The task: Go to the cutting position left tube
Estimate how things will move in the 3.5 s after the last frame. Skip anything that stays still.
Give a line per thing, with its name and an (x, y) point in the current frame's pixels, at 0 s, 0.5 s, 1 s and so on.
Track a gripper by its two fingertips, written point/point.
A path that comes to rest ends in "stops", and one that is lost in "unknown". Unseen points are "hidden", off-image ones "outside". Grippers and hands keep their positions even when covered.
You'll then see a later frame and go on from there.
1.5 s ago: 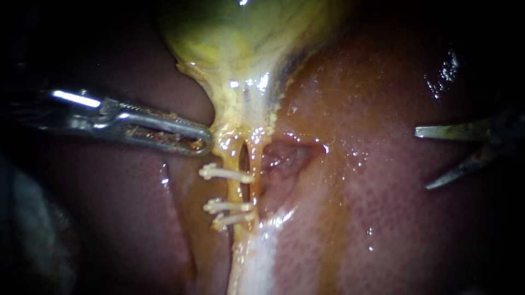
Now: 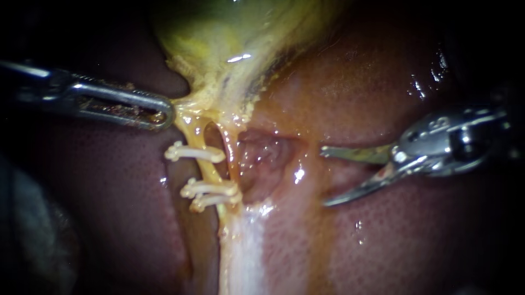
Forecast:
right gripper: (321, 151)/(323, 203) (282, 155)/(281, 204) (242, 160)/(238, 206) (219, 162)/(209, 206) (218, 164)/(202, 203) (200, 166)/(189, 203) (168, 164)/(166, 202) (157, 161)/(153, 199)

